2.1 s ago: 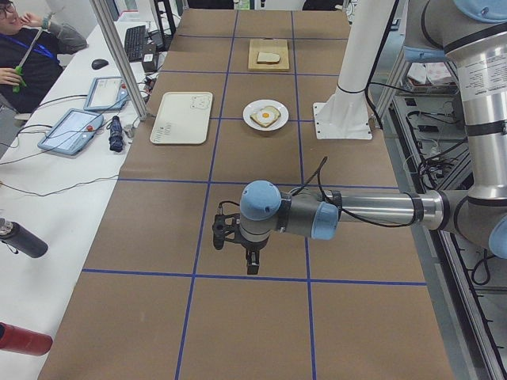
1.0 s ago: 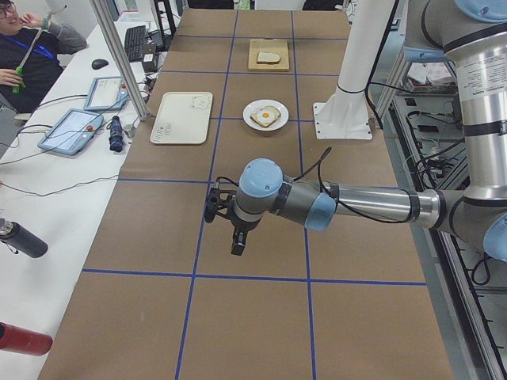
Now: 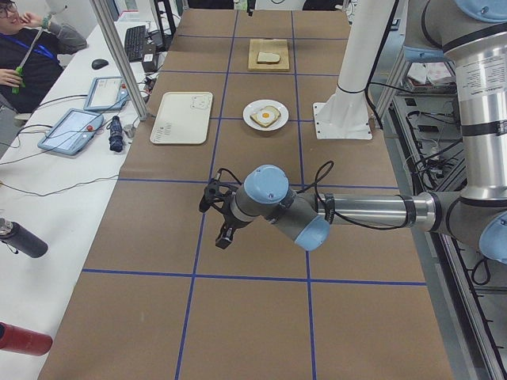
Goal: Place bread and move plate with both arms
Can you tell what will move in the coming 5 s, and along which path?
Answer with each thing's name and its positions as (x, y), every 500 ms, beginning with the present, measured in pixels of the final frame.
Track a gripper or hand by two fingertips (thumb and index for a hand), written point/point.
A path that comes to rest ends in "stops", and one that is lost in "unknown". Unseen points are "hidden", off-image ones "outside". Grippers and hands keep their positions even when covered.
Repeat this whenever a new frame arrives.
plain bread slice: (269, 58) (269, 58) (269, 58) (269, 58) (269, 58) (269, 58) (269, 59) (269, 59) (267, 57) (262, 52) (259, 49)
robot's left gripper: (219, 240)/(230, 214) (221, 249)/(230, 221) stops
robot's right gripper: (251, 17)/(249, 14) (254, 42)/(255, 38) (265, 49)/(265, 45) (265, 56)/(265, 52) (264, 57)/(264, 53) (264, 58)/(264, 55) (264, 59)/(264, 56) (264, 57)/(264, 57) (263, 52)/(263, 52) (263, 43)/(263, 43) (251, 42)/(251, 42)

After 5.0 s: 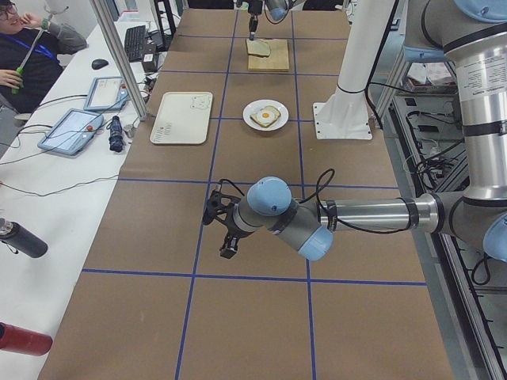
plain bread slice: (258, 48) (262, 65) (266, 82) (269, 98) (268, 104) (266, 109) (265, 113) stops
robot's left gripper: (223, 249)/(232, 222) (223, 250)/(232, 222) (224, 250)/(231, 222) (224, 250)/(232, 222) (226, 252)/(233, 224) (227, 253)/(234, 225) (227, 253)/(234, 225) (227, 253)/(234, 225) (224, 248)/(232, 220) (210, 216)/(224, 192) (215, 177)/(224, 154)
robot's right gripper: (252, 42)/(252, 42) (245, 53)/(245, 53) (255, 78)/(255, 78) (261, 92)/(261, 92) (261, 97)/(261, 97) (258, 103)/(258, 103) (255, 108)/(255, 108) (255, 108)/(252, 107) (245, 85)/(239, 83) (230, 58)/(229, 53) (233, 38)/(231, 30)

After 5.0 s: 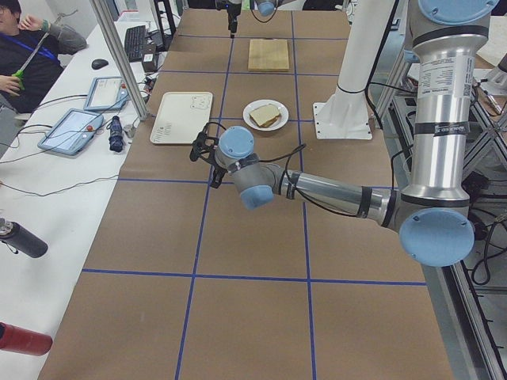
green-handled reacher tool: (37, 50) (50, 44) (62, 38) (69, 39) (74, 43) (77, 46) (79, 47) (81, 47) stops
human hand on the left: (16, 78)/(21, 82) (35, 70)/(40, 77) (55, 63)/(60, 71) (64, 63)/(71, 71) (72, 66)/(78, 72) (77, 68)/(84, 73) (76, 67)/(83, 72) stops
human hand on the right: (23, 28)/(18, 25) (37, 37)/(37, 37) (52, 46)/(56, 50) (61, 50)/(65, 55) (69, 53)/(71, 59) (74, 55)/(75, 62) stops
robot's left gripper: (215, 180)/(224, 157) (224, 150)/(229, 129) (246, 131)/(248, 113) (263, 128)/(263, 113) (270, 123)/(270, 114) (270, 128)/(270, 119) (271, 123)/(270, 114) (272, 131)/(270, 121) stops
robot's right gripper: (233, 39)/(231, 32) (247, 23)/(244, 16) (259, 16)/(256, 9) stops

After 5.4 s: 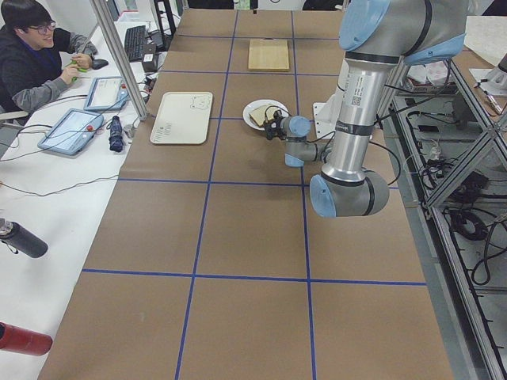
plain bread slice: (265, 114) (264, 113) (263, 111) (255, 104) (232, 97) (203, 100) (180, 108) (177, 114) stops
white round plate: (265, 115) (265, 114) (265, 112) (257, 105) (234, 98) (205, 101) (182, 110) (179, 115) stops
toast with fried egg: (265, 116) (265, 115) (264, 113) (256, 106) (233, 100) (205, 102) (182, 110) (179, 116) stops
robot's left gripper: (275, 129)/(274, 121) (275, 126)/(274, 124) (275, 124)/(275, 123) (271, 116)/(270, 116) (250, 107)/(249, 106) (218, 103)/(217, 103) (201, 111)/(200, 111) (198, 117)/(197, 116) (209, 118)/(201, 107) (226, 116)/(218, 100) (239, 126)/(236, 109)

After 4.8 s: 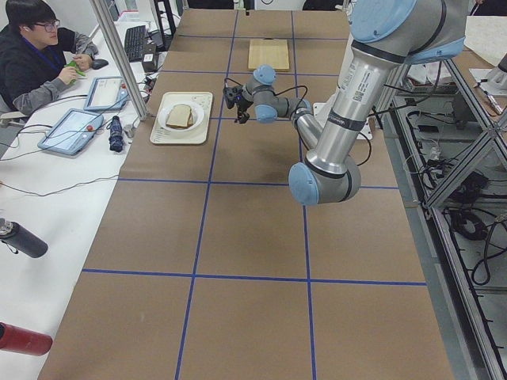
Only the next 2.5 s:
robot's left gripper: (236, 122)/(231, 105) (237, 138)/(238, 124) (219, 175)/(228, 161) (222, 224)/(229, 203) (232, 260)/(237, 234) (239, 274)/(245, 247)

